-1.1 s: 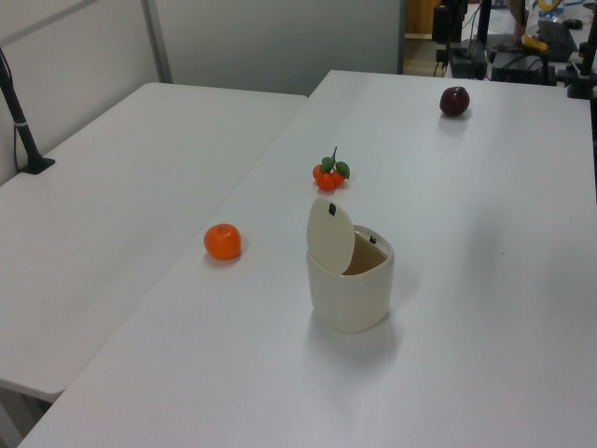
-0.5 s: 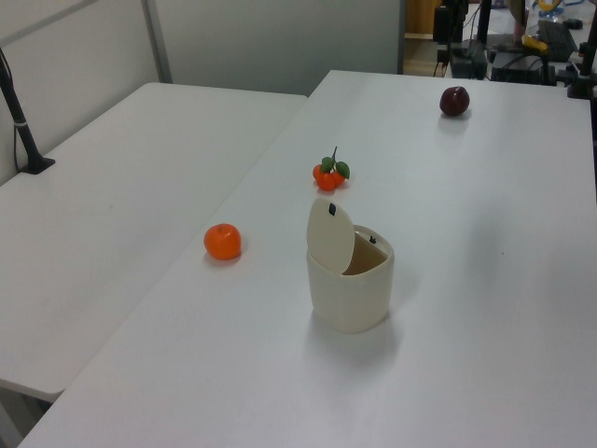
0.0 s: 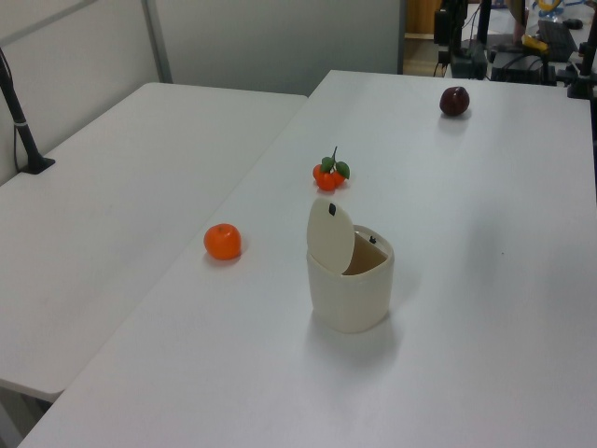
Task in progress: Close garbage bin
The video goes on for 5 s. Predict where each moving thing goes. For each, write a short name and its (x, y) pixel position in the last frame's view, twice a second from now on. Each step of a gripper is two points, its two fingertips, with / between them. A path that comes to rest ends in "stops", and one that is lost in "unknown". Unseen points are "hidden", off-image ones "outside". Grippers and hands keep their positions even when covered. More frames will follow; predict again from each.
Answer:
cream garbage bin lid: (330, 236) (330, 236) (330, 236) (330, 236) (330, 236) (330, 236) (330, 236) (331, 236) (338, 235) (347, 242) (350, 250)
gripper: (455, 48)/(445, 64) (450, 60)/(450, 61) (450, 61)/(450, 61) (432, 74)/(432, 75) (383, 110)/(383, 111) (337, 160)/(337, 161) (317, 196)/(317, 196) (319, 211)/(319, 211) (340, 224)/(340, 224) (357, 234)/(357, 234) (363, 242)/(363, 243)

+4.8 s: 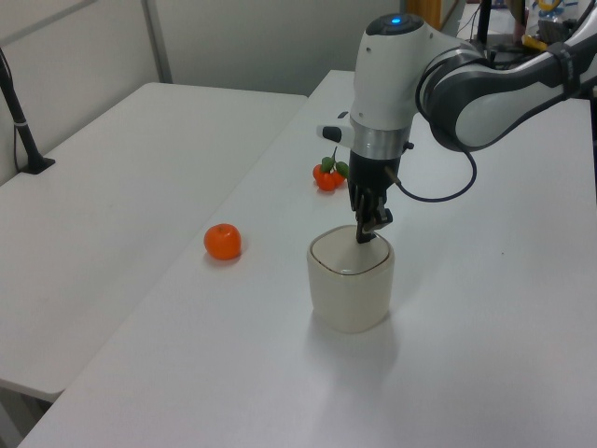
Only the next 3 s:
gripper: (363, 242)/(363, 242) (363, 244)/(363, 244) (363, 244)/(363, 244) (365, 234)/(365, 234) (387, 150)/(387, 150) (440, 82)/(440, 83) (451, 67)/(449, 72)

